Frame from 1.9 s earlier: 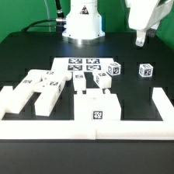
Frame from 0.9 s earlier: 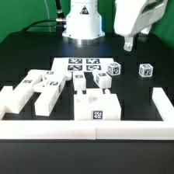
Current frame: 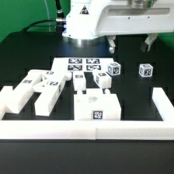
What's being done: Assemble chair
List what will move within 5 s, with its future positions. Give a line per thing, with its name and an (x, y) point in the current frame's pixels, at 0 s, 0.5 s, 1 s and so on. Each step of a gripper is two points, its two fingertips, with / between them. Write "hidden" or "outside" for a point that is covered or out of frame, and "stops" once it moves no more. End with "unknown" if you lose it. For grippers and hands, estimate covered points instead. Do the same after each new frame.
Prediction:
white chair seat: (97, 106) (97, 106) (97, 106) (97, 106) (97, 106) (97, 106) (95, 106) (94, 106) (97, 106) (110, 108) (126, 110)
gripper: (116, 53)/(141, 51) (112, 58)/(140, 57) (103, 79)/(131, 77) (104, 81)/(132, 79) (98, 99)/(125, 96) (97, 104)/(124, 101) (108, 103)/(114, 102) (110, 103)/(112, 103) (111, 103)/(112, 103) (130, 107)/(132, 107) (145, 110)/(147, 110)

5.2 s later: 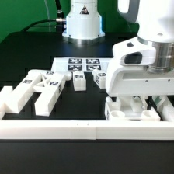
white chair seat: (132, 111) (135, 111) (133, 111) stops
gripper: (148, 111)/(150, 110) (153, 111)/(155, 111) (138, 111)/(156, 110) (132, 86)/(161, 85) (130, 83)/(158, 82) (99, 75)/(124, 73) (101, 78)/(124, 75) (97, 80)/(118, 75) (94, 77)/(115, 72) (91, 75)/(113, 72) (89, 75)/(110, 70)

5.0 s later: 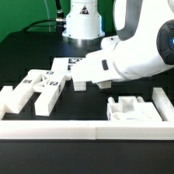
white chair leg: (102, 79) (102, 79) (102, 79) hidden hidden hidden hidden hidden hidden (108, 52) (112, 55)
gripper: (89, 75)/(110, 70) (87, 77)/(108, 73) (90, 73)/(111, 70) (90, 76)/(111, 72) (92, 81)/(112, 77) (94, 82)/(110, 78) (97, 81)/(106, 79) (98, 66)/(108, 64) (98, 64)/(107, 62) (102, 54)/(113, 52) (103, 58)/(113, 56)

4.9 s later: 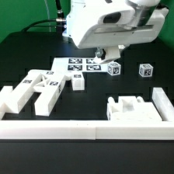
white chair leg: (109, 55) (123, 57) (122, 62) (133, 67) (145, 73) (147, 77) (151, 82) (156, 88) (156, 93) (155, 97) (156, 99)
gripper: (102, 56)/(113, 55) (117, 56)/(127, 55) (116, 61)/(127, 60) (129, 66)/(141, 64) (139, 71)/(151, 69) (141, 73)/(154, 72) (140, 77)/(153, 76) (150, 86)/(163, 85) (148, 91)/(161, 90) (149, 93)/(162, 91) (148, 97)/(161, 96)

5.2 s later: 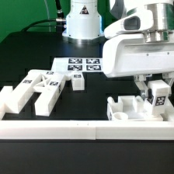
gripper: (150, 97)/(162, 96) (145, 98)/(167, 96) (141, 97)/(169, 94) (139, 76)/(169, 74) (139, 76)/(168, 73) (138, 77)/(166, 71) (136, 83)/(164, 76) (136, 85)/(165, 79) (141, 91)/(170, 85) (141, 96)/(164, 89) (147, 94)/(159, 91)

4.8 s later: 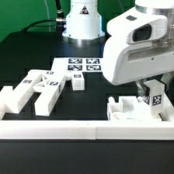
white chair seat: (134, 111) (135, 110) (139, 109) (140, 110) (140, 110) (139, 110) (139, 110) (139, 110) (139, 110) (139, 110) (141, 110)
white chair leg: (154, 99) (154, 99) (157, 99) (159, 99) (160, 99) (160, 99) (160, 99) (160, 99) (159, 100) (161, 100) (162, 99)
gripper: (147, 95)/(159, 91) (147, 94)/(161, 92) (150, 92)/(165, 93) (153, 91)/(168, 95) (148, 89)/outside (143, 92)/outside (145, 95)/(172, 90) (150, 96)/(169, 89) (154, 95)/(165, 91) (154, 93)/(169, 93) (157, 92)/(172, 94)

